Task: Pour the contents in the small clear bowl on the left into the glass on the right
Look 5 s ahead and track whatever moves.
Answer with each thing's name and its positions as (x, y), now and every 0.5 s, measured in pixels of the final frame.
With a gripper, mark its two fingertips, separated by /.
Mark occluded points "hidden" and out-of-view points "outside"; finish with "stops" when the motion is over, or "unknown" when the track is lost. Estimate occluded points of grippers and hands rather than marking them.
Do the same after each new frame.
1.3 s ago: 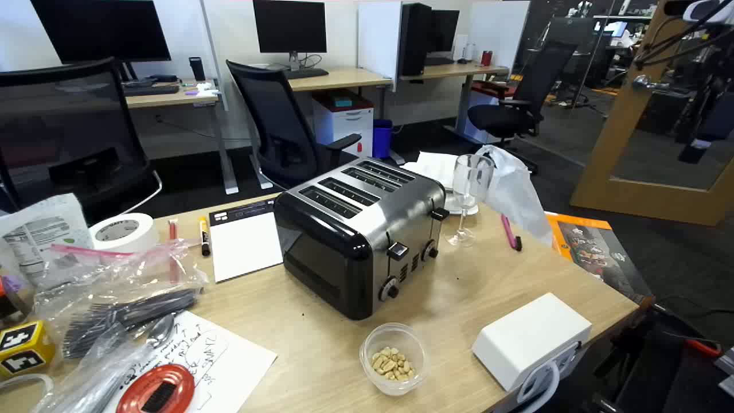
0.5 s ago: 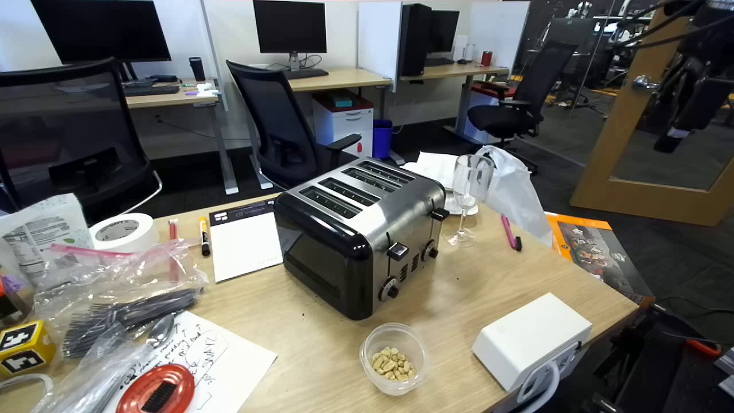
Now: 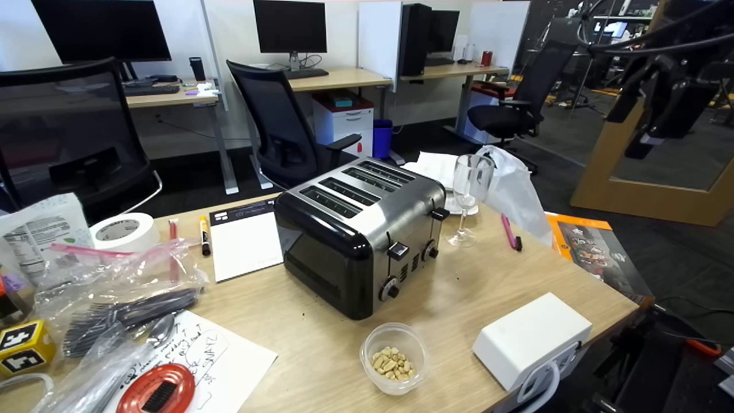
gripper: (612, 119)/(630, 152) (611, 119)/(629, 153) (571, 110)/(598, 154) (474, 135)/(506, 180) (445, 151)/(481, 196) (441, 175)/(477, 223) (412, 241)/(440, 300) (408, 241)/(434, 299) (384, 284)/(385, 350) (384, 334)/(371, 402) (377, 340)/(361, 408)

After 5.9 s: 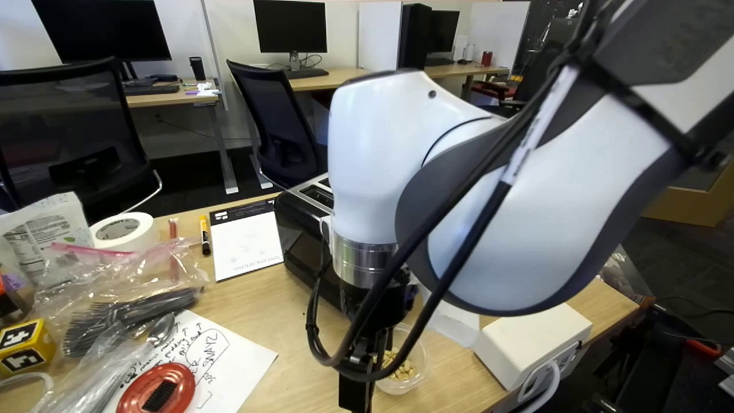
gripper: (380, 344)/(361, 404) (373, 356)/outside (377, 356)/outside (383, 356)/outside (382, 351)/(356, 411) (384, 350)/(359, 407) (389, 340)/(366, 400) (386, 351)/(371, 390) (381, 366)/(379, 373) (381, 366)/(380, 370) (371, 361)/(369, 365)

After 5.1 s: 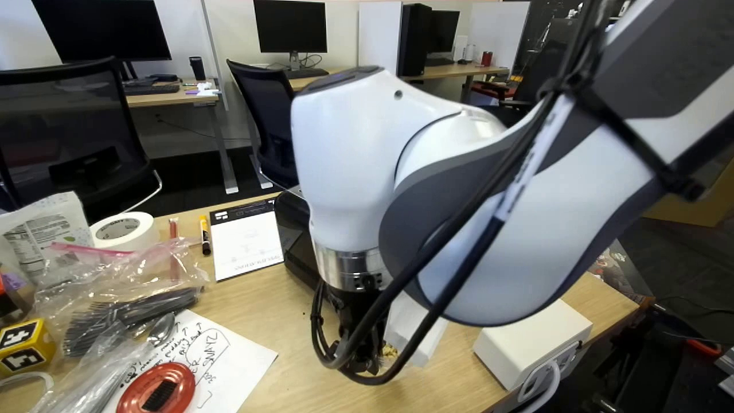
small clear plastic bowl: (391, 353) (381, 326) (372, 257) (377, 227) (382, 197) (383, 193) (386, 175) (391, 155) (399, 148) (407, 141) (414, 136)
pile of beige nuts: (385, 353) (374, 331) (364, 270) (369, 241) (374, 212) (375, 208) (378, 189) (383, 168) (391, 161) (399, 153) (406, 147)
gripper: (371, 359)/(369, 363) (357, 328)/(354, 332) (354, 251)/(351, 252) (367, 188)/(365, 189) (373, 186)/(371, 187) (373, 186)/(371, 187) (375, 179)/(372, 179) (388, 141)/(386, 140) (402, 128)/(400, 127) stops

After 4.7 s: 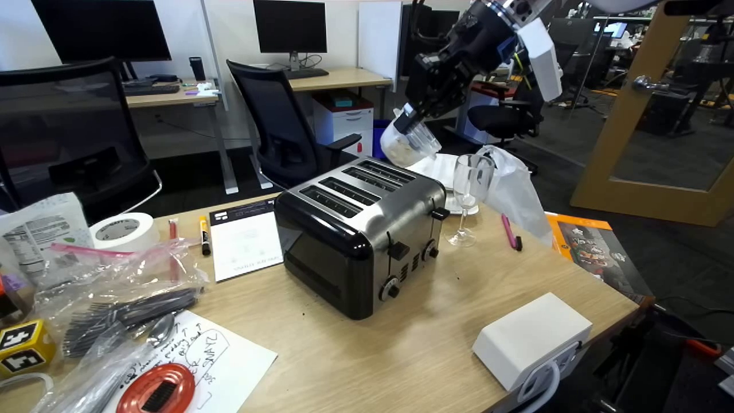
small clear plastic bowl: (409, 139) (416, 135) (422, 131) (428, 127) (428, 127) (434, 127) (440, 126) (446, 125) (452, 123) stops
pile of beige nuts: (401, 150) (408, 145) (415, 140) (421, 135) (421, 135) (426, 134) (432, 133) (437, 132) (442, 130) stops
gripper: (402, 128)/(400, 127) (403, 114)/(400, 112) (423, 109)/(421, 106) (425, 112)/(423, 110) (426, 112)/(424, 110) (432, 112)/(430, 110) (443, 110)/(442, 108) (444, 110)/(443, 108) (453, 107)/(452, 104) stops

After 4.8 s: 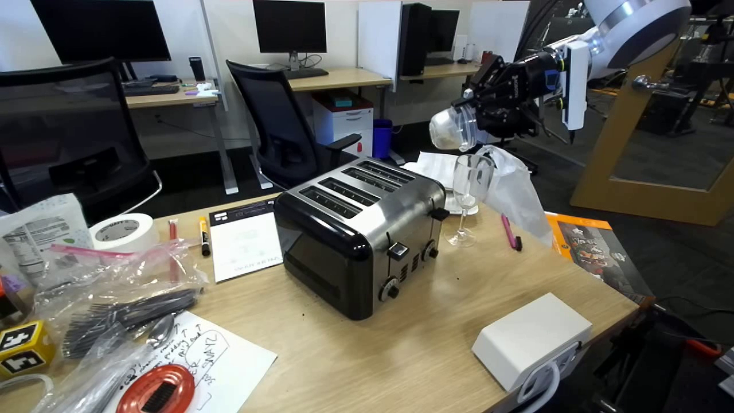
pile of beige nuts: (444, 133) (445, 130) (447, 126) (449, 126) (452, 127) (455, 129) (458, 134) (462, 143) (466, 186) (467, 196) (467, 198)
gripper: (455, 112)/(454, 109) (456, 105)/(456, 101) (459, 101)/(458, 97) (458, 104)/(458, 101) (464, 102)/(464, 98) (465, 102)/(465, 99) (464, 102)/(464, 98) (465, 98)/(465, 94) (466, 101)/(466, 97) stops

